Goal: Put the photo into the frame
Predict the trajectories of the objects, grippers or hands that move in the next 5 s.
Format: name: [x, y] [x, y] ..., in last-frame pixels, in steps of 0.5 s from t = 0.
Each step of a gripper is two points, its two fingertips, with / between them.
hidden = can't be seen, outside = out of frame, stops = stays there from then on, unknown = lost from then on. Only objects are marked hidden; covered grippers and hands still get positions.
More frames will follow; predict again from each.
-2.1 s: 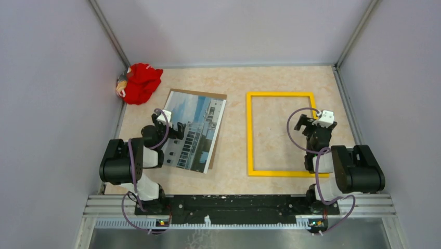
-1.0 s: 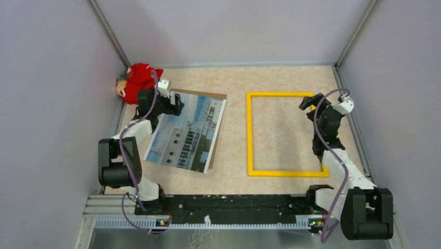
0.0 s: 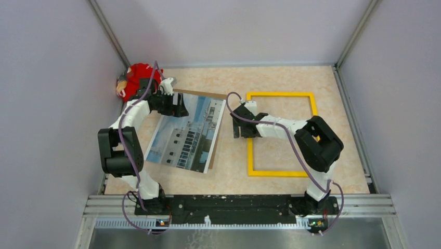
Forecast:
yellow wooden picture frame: [285, 133] [282, 133] [258, 120] [241, 114] [227, 110] [229, 109] [246, 107] [262, 108] [268, 111] [272, 112] [276, 112]
robot's left gripper: [174, 112]/[188, 114] [175, 111]/[188, 114] [177, 113]/[190, 115] [181, 113]/[193, 115] [186, 110]/[198, 114] [205, 81]/[218, 89] [219, 77]/[233, 85] [219, 85]/[233, 93] [222, 85]/[235, 93] [223, 87]/[236, 94] [221, 94]/[234, 102]
robot's right gripper: [241, 134]/[258, 132] [246, 134]/[248, 134] [225, 117]/[228, 117] [204, 98]/[206, 99] [216, 89]/[217, 91] [230, 83]/[235, 92] [235, 86]/[244, 95] [250, 95]/[263, 99] [260, 97]/[265, 98] [280, 94]/[286, 95] [288, 95]/[292, 95]

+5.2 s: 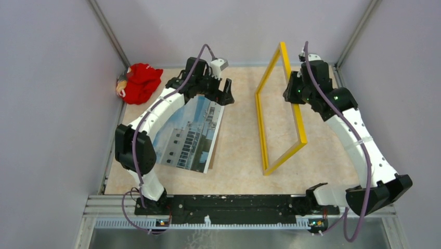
yellow wooden picture frame: [277, 112] [270, 111] [261, 118] [262, 125] [263, 128] [263, 129] [263, 129] [264, 129] [267, 127] stops
robot's left gripper: [220, 93]/[233, 101] [216, 92]/[230, 98] [215, 94]/[229, 101] [210, 102]/[223, 110] [208, 108]/[220, 118] [205, 107]/[217, 117] [180, 97]/[193, 103] [159, 112]/[174, 114] [156, 113]/[172, 117] [154, 113]/[169, 117] [130, 116]/[147, 119]
robot's right gripper: [286, 94]/[289, 95] [292, 96]/[295, 97] [288, 114]/[292, 115] [294, 128]/[297, 128] [296, 132]/[299, 131] [294, 130]/[306, 130] [232, 117]/[245, 115] [223, 129]/[232, 127] [232, 131]/[237, 130] [230, 126]/[243, 124] [212, 117]/[229, 116]

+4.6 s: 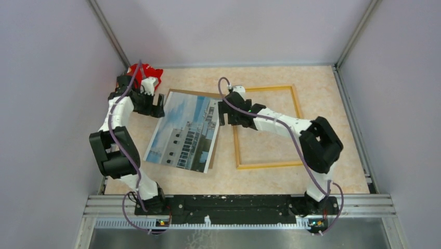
clear plastic sheet: [187, 131] [187, 131] [188, 131] [188, 131] [188, 130] [188, 129] [194, 129] [228, 127] [262, 126] [276, 124] [273, 124]
robot's left gripper: [148, 111]/[163, 115] [131, 120]/[147, 123] [140, 123]/[156, 126] [142, 122]/[158, 124] [142, 121]/[158, 124] [142, 121]/[158, 124] [141, 121]/[157, 125] [154, 101]/[169, 107] [219, 117]/[230, 126] [216, 115]/[227, 128] [203, 110]/[215, 123]
robot's right gripper: [223, 119]/[242, 117] [211, 127]/[227, 127] [210, 134]/[225, 136] [209, 132]/[221, 136] [207, 127]/[217, 132] [203, 126]/[211, 131] [206, 127]/[206, 127] [241, 93]/[241, 93] [295, 101]/[295, 101] [298, 97]/[298, 97] [295, 96]/[295, 96]

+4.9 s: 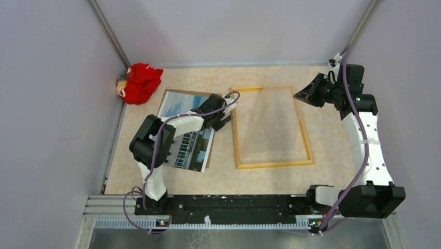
clear plastic sheet: [273, 124] [273, 125] [274, 125] [274, 125] [273, 126] [268, 128] [264, 130] stops
robot's left gripper: [205, 110]/[217, 123] [214, 109]/[227, 121] [225, 121]/[236, 129] [229, 123]/[238, 130] [232, 126]/[237, 130] [225, 128]/[234, 136] [212, 103]/[225, 110] [204, 110]/[217, 116] [208, 114]/[220, 120] [210, 117]/[221, 123] [211, 117]/[222, 123]
robot's right gripper: [296, 96]/[296, 96] [295, 97]/[295, 97] [296, 99]/[296, 99] [296, 99]/[296, 99] [296, 99]/[296, 99] [293, 104]/[293, 104] [279, 102]/[279, 103] [275, 110]/[275, 110] [283, 115]/[283, 115] [288, 115]/[288, 115] [289, 115]/[289, 115]

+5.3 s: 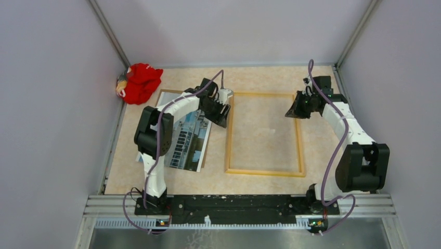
yellow wooden picture frame: [265, 133] [264, 134] [259, 135] [259, 137] [259, 138] [259, 139] stops
clear plastic sheet: [266, 132] [265, 133] [260, 135] [259, 136] [259, 137] stops
robot's right gripper: [287, 115]/[287, 115] [285, 117]/[285, 117] [281, 117]/[281, 117] [280, 120]/[280, 120] [278, 119]/[278, 119] [274, 114]/[274, 114] [275, 115]/[275, 115] [283, 126]/[283, 126] [283, 131]/[283, 131] [280, 126]/[280, 126] [275, 119]/[275, 119]

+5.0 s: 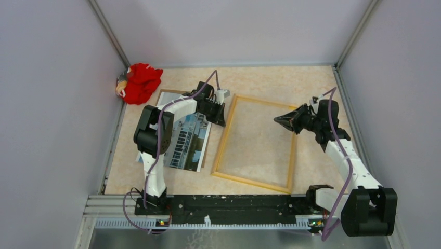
robot's right gripper: [275, 118]/[275, 119] [270, 110]/[270, 110] [269, 109]/[269, 109] [268, 103]/[268, 103] [270, 111]/[270, 112] [270, 118]/[270, 118] [272, 120]/[272, 120] [277, 122]/[277, 122] [279, 124]/[279, 124] [280, 128]/[280, 128] [276, 124]/[276, 124]

